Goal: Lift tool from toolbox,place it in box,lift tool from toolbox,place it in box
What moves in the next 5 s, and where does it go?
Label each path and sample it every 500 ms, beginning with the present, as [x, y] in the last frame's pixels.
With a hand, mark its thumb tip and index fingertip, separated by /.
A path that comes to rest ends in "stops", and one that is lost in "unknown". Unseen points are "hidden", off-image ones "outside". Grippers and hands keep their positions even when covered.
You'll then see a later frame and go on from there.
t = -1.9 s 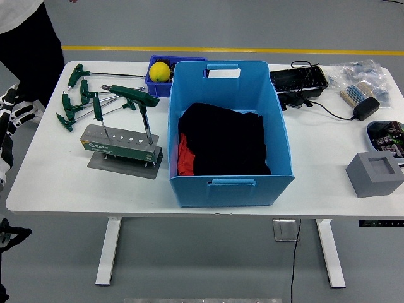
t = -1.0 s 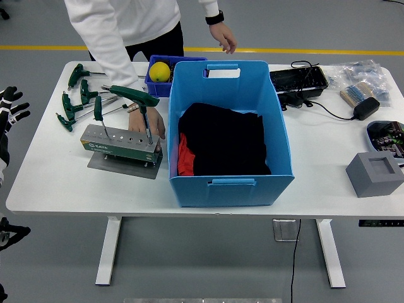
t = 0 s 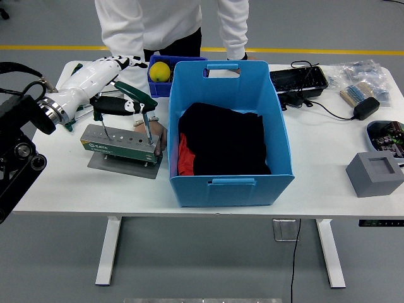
large green T-handle hex key: [141, 109] [141, 109] [142, 109] [142, 110] [141, 110] [141, 110] [143, 104] [140, 93] [134, 82] [130, 70] [143, 56]
white and black robot hand: [154, 107]/[147, 66] [162, 122]/[158, 81] [156, 123]/[150, 93] [156, 125]/[144, 98] [155, 124]/[141, 96] [157, 121]/[141, 96] [159, 112]/[141, 87] [158, 97]/[138, 71] [152, 80]/[131, 58] [147, 63]/[127, 42] [161, 48]/[139, 25]

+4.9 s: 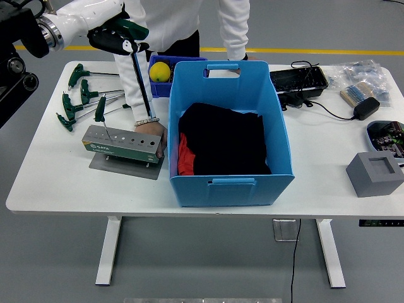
large green T-handle hex key: [131, 54] [189, 66] [209, 104] [229, 135] [209, 142] [183, 149] [178, 151] [179, 149] [182, 153] [209, 153] [225, 154]
white and black robot hand: [149, 46]/[128, 24] [207, 56]/[187, 30] [225, 99]/[210, 75] [242, 134]/[233, 111] [248, 127]/[244, 103] [250, 116]/[249, 91] [223, 94]/[219, 70] [174, 70]/[165, 50] [140, 105]/[130, 85] [131, 123]/[124, 102] [126, 140]/[121, 117]
human hand (black watch) on the right: [239, 73]/[258, 65] [239, 73]/[258, 65] [239, 73]/[258, 65] [239, 73]/[258, 65] [239, 73]/[258, 65] [239, 73]/[258, 65] [261, 56]/[269, 60] [240, 81]/[246, 102] [206, 165]/[214, 170] [216, 143]/[223, 150] [243, 89]/[246, 97]

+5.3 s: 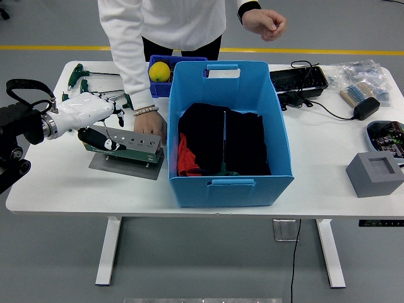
small green T-handle hex key: [103, 118] [102, 119] [102, 120] [101, 121] [100, 123] [98, 124] [97, 121] [98, 111] [99, 95] [109, 63] [144, 35]
white and black robot hand: [126, 148]/[122, 125] [116, 150]/[114, 129] [111, 150]/[108, 129] [109, 148]/[103, 128] [111, 148]/[100, 130] [111, 148]/[98, 130] [112, 142]/[97, 125] [114, 127]/[98, 110] [116, 106]/[98, 89] [128, 71]/[105, 55] [165, 40]/[135, 27]
human hand (bead bracelet) on the left: [165, 143]/[156, 145] [132, 131]/[116, 133] [135, 133]/[121, 137] [134, 134]/[121, 137] [133, 135]/[119, 138] [131, 135]/[117, 139] [130, 135]/[117, 139] [131, 135]/[118, 139] [130, 135]/[117, 138] [124, 121]/[112, 126] [97, 57]/[85, 65]
human hand (black watch) on the right: [275, 28]/[271, 37] [238, 72]/[259, 64] [238, 74]/[256, 65] [238, 74]/[256, 65] [238, 74]/[256, 65] [238, 74]/[256, 65] [238, 74]/[256, 65] [238, 74]/[256, 65] [238, 74]/[256, 65] [238, 74]/[256, 65] [237, 71]/[254, 65]

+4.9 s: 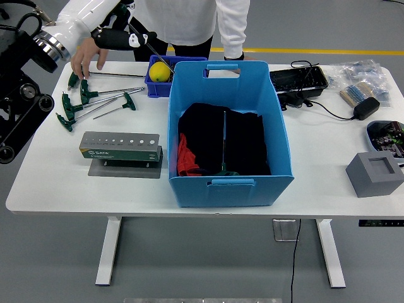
small green T-handle hex key: [136, 30] [191, 70] [220, 109] [232, 141] [235, 158] stops
white and black robot hand: [157, 35]/[127, 22] [211, 72]/[183, 59] [234, 109]/[215, 95] [238, 137]/[230, 111] [216, 116]/[209, 98] [165, 64]/[158, 56] [103, 37]/[102, 37] [45, 43]/[58, 44] [42, 55]/[64, 61] [41, 64]/[64, 72] [40, 66]/[64, 75]
human hand (bead bracelet) on the left: [100, 69]/[86, 78] [86, 2]/[81, 4] outside outside outside outside outside outside outside outside outside
human hand (black watch) on the right: [238, 73]/[256, 65] [212, 51]/[223, 57] [140, 27]/[145, 32] [90, 25]/[95, 30] outside outside outside outside outside outside outside

